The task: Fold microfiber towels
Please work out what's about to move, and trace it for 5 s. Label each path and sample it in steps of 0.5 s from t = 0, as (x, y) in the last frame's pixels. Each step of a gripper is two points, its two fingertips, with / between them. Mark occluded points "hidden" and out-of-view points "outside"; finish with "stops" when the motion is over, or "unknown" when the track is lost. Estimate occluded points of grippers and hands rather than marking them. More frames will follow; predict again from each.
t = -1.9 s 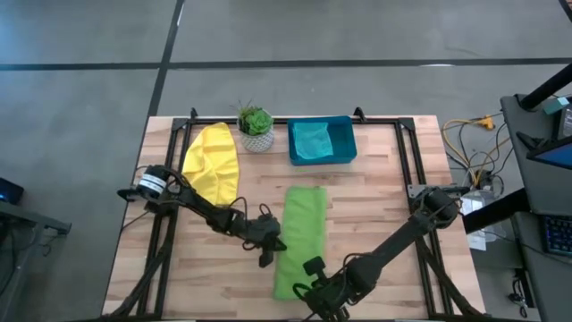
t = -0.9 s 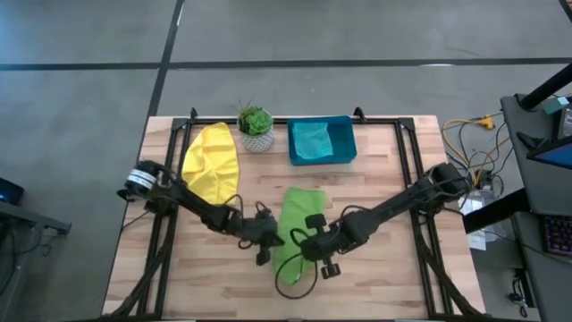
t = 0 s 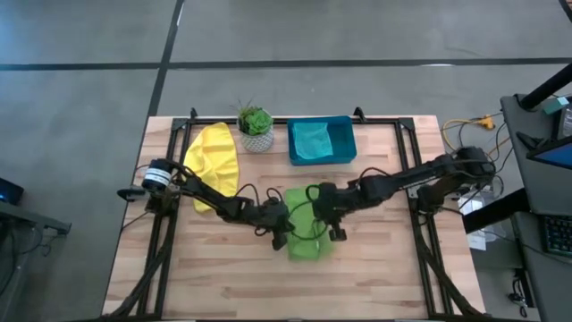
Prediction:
green microfiber towel: (307, 224) (307, 219) (307, 216) (307, 215) (307, 212) stops
robot's left gripper: (294, 228)/(294, 228) (294, 228)/(294, 228) (294, 228)/(294, 228) (294, 228)/(294, 228) (294, 227)/(294, 227) (290, 211)/(290, 211) (289, 206)/(291, 214) (298, 202)/(302, 214) (300, 205)/(301, 208) (300, 206)/(300, 206) (297, 205)/(297, 205)
robot's right gripper: (317, 220)/(317, 220) (317, 203)/(317, 203) (317, 197)/(317, 197) (314, 190)/(314, 190) (313, 184)/(313, 184) (312, 184)/(312, 184) (312, 184)/(312, 184) (312, 184)/(312, 184) (313, 184)/(313, 184) (313, 183)/(313, 180) (314, 194)/(314, 191)

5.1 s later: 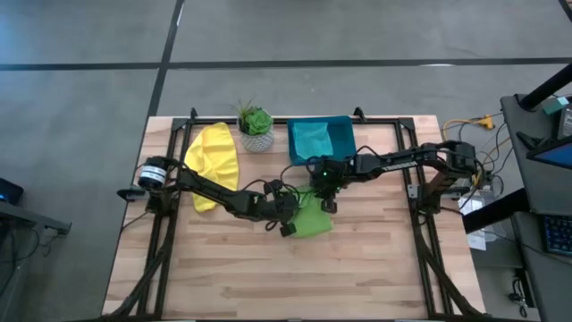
green microfiber towel: (307, 210) (307, 210) (306, 209) (303, 208) (300, 208) (299, 207) (297, 206) stops
robot's left gripper: (296, 204)/(296, 204) (292, 197)/(292, 197) (286, 192)/(286, 192) (282, 187)/(283, 188) (280, 185)/(283, 192) (284, 199)/(285, 200) (292, 222)/(292, 222) (288, 230)/(288, 230) (286, 227)/(286, 227) (276, 220)/(276, 220) (265, 221)/(265, 221)
robot's right gripper: (314, 196)/(314, 194) (317, 201)/(317, 200) (316, 201)/(317, 199) (312, 198)/(312, 197) (303, 192)/(303, 191) (302, 184)/(302, 182) (306, 214)/(306, 212) (306, 214)/(306, 212) (306, 216)/(306, 214) (305, 220)/(305, 218) (305, 233)/(305, 229)

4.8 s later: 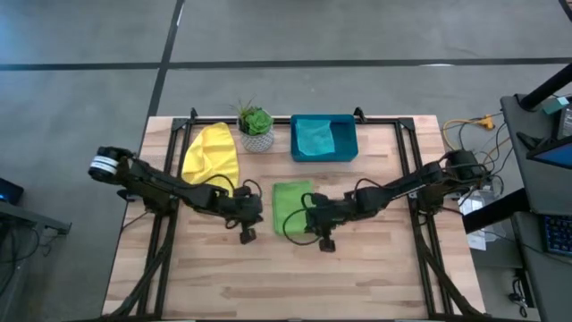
green microfiber towel: (293, 207) (293, 207) (293, 208) (293, 209) (294, 211) (294, 214) (300, 200) (315, 162) (321, 125) (317, 111) (315, 122)
robot's left gripper: (263, 219)/(263, 219) (270, 226)/(270, 226) (277, 228)/(276, 233) (286, 227)/(284, 240) (277, 224)/(277, 227) (277, 219)/(277, 219) (279, 191)/(279, 191) (301, 150)/(301, 150) (307, 112)/(307, 112) (300, 101)/(300, 101) (302, 127)/(302, 127)
robot's right gripper: (305, 231)/(304, 229) (306, 236)/(304, 223) (309, 237)/(306, 221) (308, 232)/(307, 220) (309, 232)/(309, 225) (308, 225)/(308, 225) (314, 194)/(314, 194) (334, 155)/(334, 155) (339, 118)/(339, 117) (330, 105)/(330, 105) (328, 124)/(328, 124)

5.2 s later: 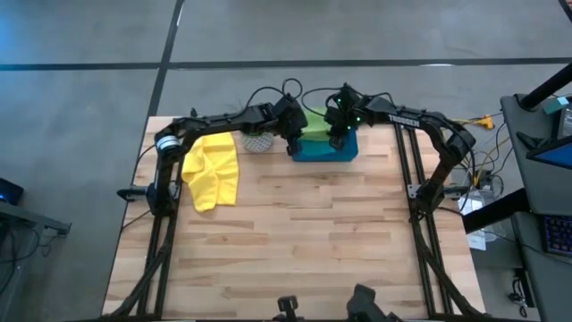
green microfiber towel: (315, 124) (315, 130) (315, 134) stops
robot's left gripper: (301, 132)/(301, 132) (300, 143)/(301, 143) (300, 137)/(302, 143) (303, 146)/(304, 149) (302, 131)/(303, 131) (300, 142)/(300, 142) (277, 127)/(277, 127) (217, 157)/(217, 157) (193, 163)/(200, 168) (197, 167)/(204, 173) (197, 163)/(201, 166)
robot's right gripper: (328, 133)/(328, 133) (326, 149)/(327, 149) (326, 145)/(327, 138) (326, 150)/(327, 144) (325, 141)/(326, 135) (326, 136)/(328, 131) (331, 131)/(333, 127) (330, 131)/(330, 127) (326, 133)/(326, 130) stops

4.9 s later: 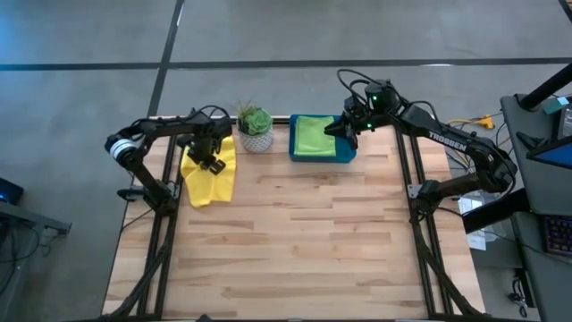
yellow microfiber towel: (210, 165) (210, 165) (210, 165) (210, 165) (210, 165) (209, 166) (198, 160) (203, 160) (218, 142) (232, 126) (236, 128)
robot's left gripper: (198, 165)/(202, 168) (196, 158)/(200, 161) (197, 160)/(201, 163) (197, 159)/(201, 162) (197, 162)/(200, 164) (190, 159)/(190, 159) (166, 147)/(166, 147) (195, 147)/(195, 147) (206, 130)/(206, 130) (219, 111)/(219, 111) (227, 112)/(227, 112)
robot's right gripper: (324, 132)/(324, 129) (324, 132)/(324, 129) (324, 132)/(324, 130) (324, 133)/(324, 130) (324, 133)/(324, 130) (324, 133)/(324, 131) (310, 149)/(310, 147) (280, 167)/(280, 165) (243, 175)/(243, 172) (235, 141)/(239, 134) (235, 122)/(243, 111)

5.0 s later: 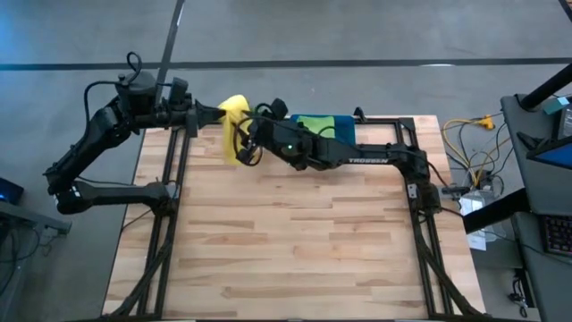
yellow microfiber towel: (236, 128) (238, 132) (241, 134) (243, 132) (242, 130) (240, 125) (240, 126) (250, 137) (262, 150) (282, 173) (296, 198)
robot's left gripper: (227, 112)/(227, 112) (229, 112)/(229, 112) (233, 115)/(233, 115) (234, 112)/(234, 112) (235, 110)/(235, 110) (233, 108)/(233, 108) (231, 107)/(231, 107) (231, 108)/(231, 108) (233, 121)/(233, 121) (228, 155)/(228, 155) (229, 183)/(229, 183)
robot's right gripper: (235, 122)/(243, 111) (240, 125)/(247, 115) (241, 120)/(247, 110) (242, 116)/(247, 108) (242, 118)/(247, 110) (248, 115)/(253, 109) (254, 125)/(257, 121) (267, 130)/(267, 130) (291, 135)/(291, 135) (314, 153)/(314, 153) (318, 188)/(318, 188)

